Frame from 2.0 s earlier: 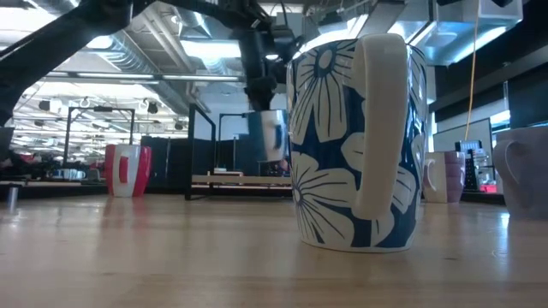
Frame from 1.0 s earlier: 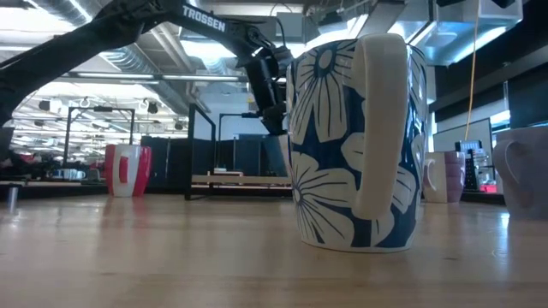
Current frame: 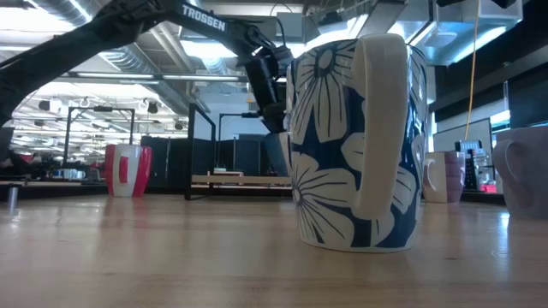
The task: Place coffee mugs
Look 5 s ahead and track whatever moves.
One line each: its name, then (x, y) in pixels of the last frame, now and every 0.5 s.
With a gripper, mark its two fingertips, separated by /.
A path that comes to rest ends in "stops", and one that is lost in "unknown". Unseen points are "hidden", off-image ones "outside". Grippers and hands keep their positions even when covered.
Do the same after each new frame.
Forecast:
robot's left gripper: (283, 140)/(283, 140) (283, 140)/(283, 140) (285, 138)/(287, 138) (285, 138)/(286, 138) (284, 137)/(286, 138) (291, 121)/(293, 121) (310, 57)/(311, 55) outside outside (209, 21)/(211, 16) (154, 97)/(159, 96)
robot's right gripper: outside/(440, 3) outside/(440, 3) outside/(440, 3) outside/(440, 2) outside/(440, 2) outside/(440, 2) outside outside outside outside outside/(380, 14)

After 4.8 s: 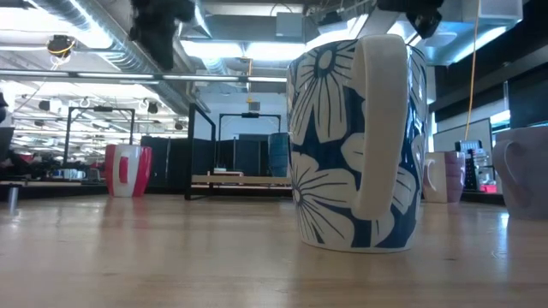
red and white mug: (128, 170) (128, 170) (128, 170) (129, 170) (136, 161) (156, 110) (202, 58) (221, 80) (234, 120) (243, 146) (244, 150)
robot's left gripper: (168, 71)/(171, 70) (143, 133)/(150, 133) (144, 149)/(151, 150) (142, 164)/(145, 164) (144, 160)/(144, 160) (167, 104)/(167, 104) (208, 41)/(208, 40) (249, 67)/(249, 67) (250, 122)/(251, 122) (250, 143)/(251, 143) (254, 146)/(256, 146)
robot's right gripper: outside/(380, 7) (382, 1)/(378, 18) (381, 4)/(378, 20) stops

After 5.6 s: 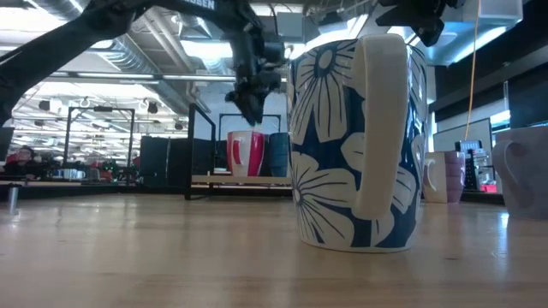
blue mug with white flowers: (357, 144) (357, 144) (357, 144) (357, 144) (357, 144) (357, 144) (357, 144) (357, 144) (357, 144) (352, 143) (330, 130)
robot's left gripper: (254, 123)/(259, 122) (273, 56)/(277, 52) outside outside outside (150, 5)/outside outside outside (340, 73)/(353, 56) (334, 109)/(344, 97) (320, 136)/(323, 134)
robot's right gripper: (381, 8)/(378, 24) (380, 8)/(378, 24) (381, 3)/(378, 20) outside/(378, 22) outside/(334, 4) outside outside outside outside outside outside

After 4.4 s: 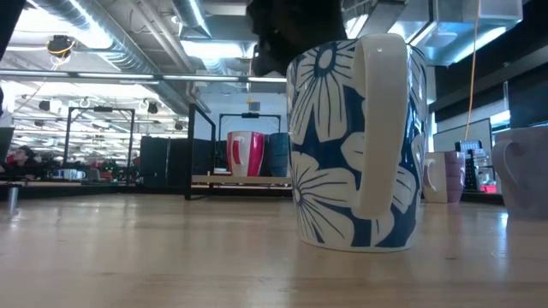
blue mug with white flowers: (357, 144) (332, 138) (320, 100) (292, 101) (263, 102) (235, 104) (232, 142) (233, 147) stops
robot's left gripper: (336, 104)/(347, 92) (316, 140)/(321, 134) (315, 109)/(316, 107) (268, 0)/outside (246, 36)/(246, 35) (236, 97)/(236, 96) (233, 133)/(233, 133) (236, 136)/(237, 136) (238, 137)/(238, 136) (233, 117)/(235, 117) (252, 66)/(253, 61)

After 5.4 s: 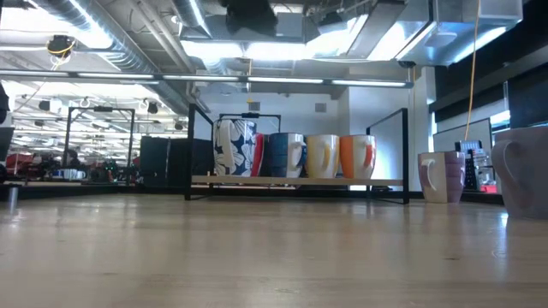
blue and white leaf-patterned mug: hidden hidden hidden hidden hidden hidden (38, 52) (179, 61) (290, 76) (286, 112) (283, 147)
robot's left gripper: (274, 35)/(275, 26) (261, 1)/outside outside outside outside outside (87, 41)/(87, 40) (257, 32)/(257, 31) (284, 82)/(285, 82) (280, 127)/(281, 127) (277, 137)/(278, 137)
robot's right gripper: outside outside/(501, 12) outside/(514, 25) outside/(513, 24) outside/(513, 24) outside/(505, 23) outside/(503, 24) (457, 12)/(450, 40) (423, 47)/(428, 65) (432, 70)/(436, 82) (437, 75)/(440, 85)

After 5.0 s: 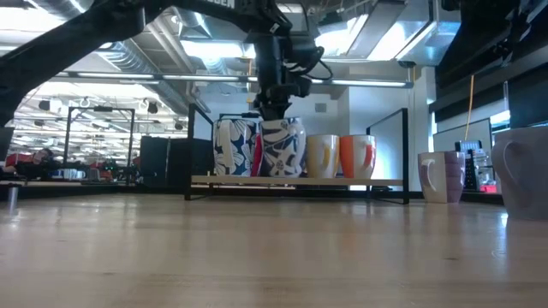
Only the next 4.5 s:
purple and white mug: (442, 177) (442, 177) (442, 177) (442, 177) (442, 177) (442, 177) (442, 177) (444, 177) (441, 174) (448, 161)
robot's left gripper: (277, 137)/(278, 137) (280, 136)/(283, 136) (284, 120)/(287, 120) (298, 73)/(302, 69) (254, 51)/(256, 45) (227, 51)/(228, 47) stops
robot's right gripper: (437, 75)/(440, 85) (436, 75)/(439, 85) (439, 75)/(441, 85) (425, 40)/(426, 49) (424, 82)/(437, 84) (437, 122)/(452, 121) (451, 144)/(468, 141) (451, 160)/(471, 158) (456, 163)/(459, 163) (462, 147)/(463, 147)

